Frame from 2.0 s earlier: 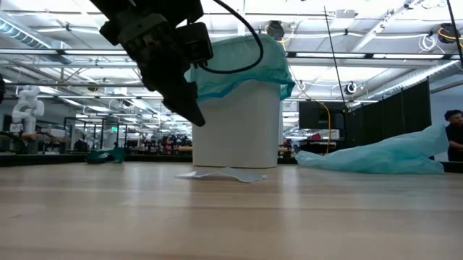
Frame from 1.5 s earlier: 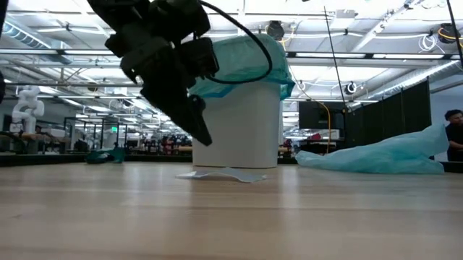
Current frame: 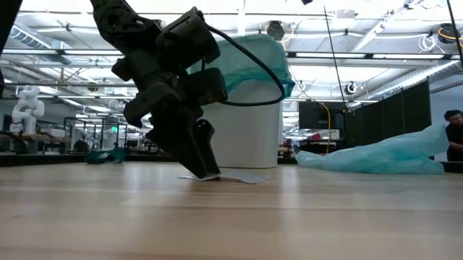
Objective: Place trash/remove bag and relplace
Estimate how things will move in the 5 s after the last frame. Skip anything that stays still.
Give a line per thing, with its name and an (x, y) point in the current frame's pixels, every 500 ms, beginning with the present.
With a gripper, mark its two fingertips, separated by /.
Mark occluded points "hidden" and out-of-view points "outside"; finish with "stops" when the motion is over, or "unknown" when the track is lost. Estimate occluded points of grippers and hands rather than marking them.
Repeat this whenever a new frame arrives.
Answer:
robot's left gripper: (207, 189)/(194, 189) (203, 194)/(203, 194) (207, 167)/(207, 167) (223, 140)/(223, 140) (226, 81)/(226, 81) (210, 81)/(210, 81) (202, 75)/(202, 75) (190, 108)/(190, 108) (193, 111)/(193, 111) (189, 114)/(189, 114) (178, 134)/(178, 134)
robot's right gripper: outside outside outside outside outside/(282, 5) (278, 60)/(280, 71) (287, 91)/(290, 101) (261, 116)/(264, 124) (249, 155)/(255, 164) (239, 156)/(247, 166) (251, 147)/(263, 161)

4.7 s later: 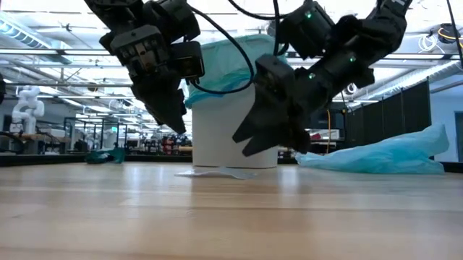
white paper scrap: (217, 173) (217, 173) (217, 173) (218, 173) (222, 174) (229, 175) (224, 175) (214, 176) (216, 176) (227, 177) (248, 178)
robot's left gripper: (183, 118)/(183, 118) (184, 139)/(184, 139) (182, 155)/(182, 155) (186, 156)/(186, 156) (196, 167)/(196, 167) (203, 166)/(203, 166) (220, 152)/(220, 152) (213, 127)/(213, 127) (159, 165)/(159, 165) (175, 182)/(175, 182) (213, 160)/(213, 160)
robot's right gripper: (237, 139)/(245, 152) (249, 145)/(261, 161) (254, 152)/(268, 167) (257, 154)/(271, 169) (258, 153)/(271, 169) (267, 162)/(282, 176) (255, 161)/(269, 179) (253, 159)/(266, 178) (251, 157)/(265, 176) (251, 155)/(265, 175) (256, 150)/(268, 172)

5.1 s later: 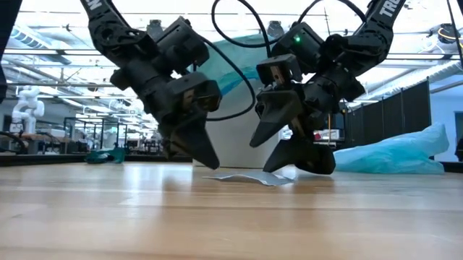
white paper scrap: (251, 178) (251, 178) (251, 178) (246, 176) (242, 174) (237, 173) (235, 172) (233, 171) (232, 172) (232, 172) (252, 175)
robot's left gripper: (219, 156)/(219, 156) (212, 151)/(212, 151) (226, 131)/(226, 131) (242, 185)/(242, 185) (243, 184)/(243, 184) (234, 179)/(234, 179) (234, 179)/(234, 179) (235, 178)/(235, 178) (233, 152)/(233, 152) (218, 150)/(218, 150) (232, 167)/(232, 167)
robot's right gripper: (255, 147)/(267, 170) (254, 147)/(267, 171) (263, 147)/(273, 171) (263, 156)/(273, 177) (246, 149)/(256, 167) (242, 143)/(252, 160) (244, 158)/(254, 175) (239, 146)/(247, 167) (232, 139)/(239, 154) (237, 139)/(243, 154) (256, 158)/(263, 173)

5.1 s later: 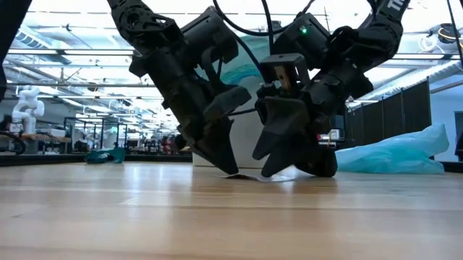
white paper scrap: (257, 176) (259, 178) (260, 170) (261, 163) (262, 155) (262, 144) (261, 148) (260, 147) (259, 140) (250, 120) (242, 89)
robot's left gripper: (236, 166)/(236, 166) (235, 167)/(235, 167) (249, 159)/(249, 159) (276, 137)/(276, 137) (287, 146)/(287, 146) (289, 133)/(289, 133) (283, 138)/(283, 138) (282, 138)/(282, 138) (285, 135)/(285, 135) (277, 111)/(277, 111) (263, 73)/(263, 73)
robot's right gripper: (260, 162)/(268, 177) (293, 167)/(301, 179) (298, 179)/(306, 191) (264, 163)/(272, 177) (263, 161)/(271, 174) (267, 144)/(273, 159) (268, 143)/(273, 161) (267, 138)/(271, 161) (260, 121)/(260, 144) (259, 124)/(259, 128) (254, 79)/(254, 80)

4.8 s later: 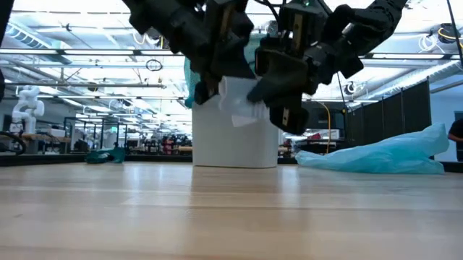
white paper scrap: (242, 100) (241, 71) (239, 42) hidden hidden hidden hidden hidden hidden hidden hidden
robot's left gripper: (265, 89)/(265, 89) (267, 35)/(267, 35) (264, 12)/(264, 12) (202, 32)/(202, 32) (187, 49)/(187, 49) (173, 62)/(173, 62) (173, 63)/(173, 63) (177, 65)/(177, 65) (199, 39)/(199, 39) (200, 12)/(200, 12) (194, 8)/(194, 8)
robot's right gripper: (252, 94)/(252, 96) (255, 66)/(255, 67) (254, 49)/(254, 49) outside (232, 31)/(232, 31) (234, 55)/(234, 56) (233, 49)/(236, 55) (251, 34)/(253, 41) (281, 26)/(283, 33) (279, 30)/(282, 36) (285, 30)/(288, 37)

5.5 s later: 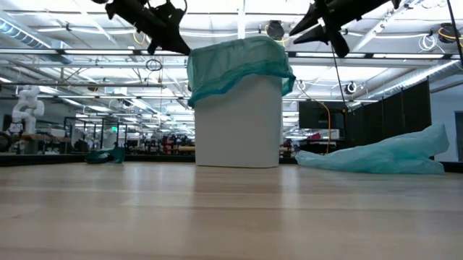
white trash bin with teal liner: (239, 102) (239, 102) (239, 101) (242, 96) (241, 89) stops
robot's left gripper: (189, 44)/(189, 44) (193, 70)/(193, 70) (204, 62)/(204, 62) (207, 59)/(207, 59) (191, 42)/(191, 42) (167, 53)/(167, 53) (165, 69)/(165, 69) (160, 71)/(160, 71) (161, 77)/(161, 77) (173, 77)/(173, 77) (180, 83)/(181, 75)
robot's right gripper: (289, 35)/(293, 41) (292, 55)/(296, 61) (291, 75)/(296, 80) (280, 73)/(284, 78) (292, 61)/(297, 67) (315, 63)/(319, 69) (319, 65)/(319, 74) (327, 66)/(327, 75) (317, 70)/(318, 80) (316, 68)/(316, 77) (316, 58)/(315, 78)

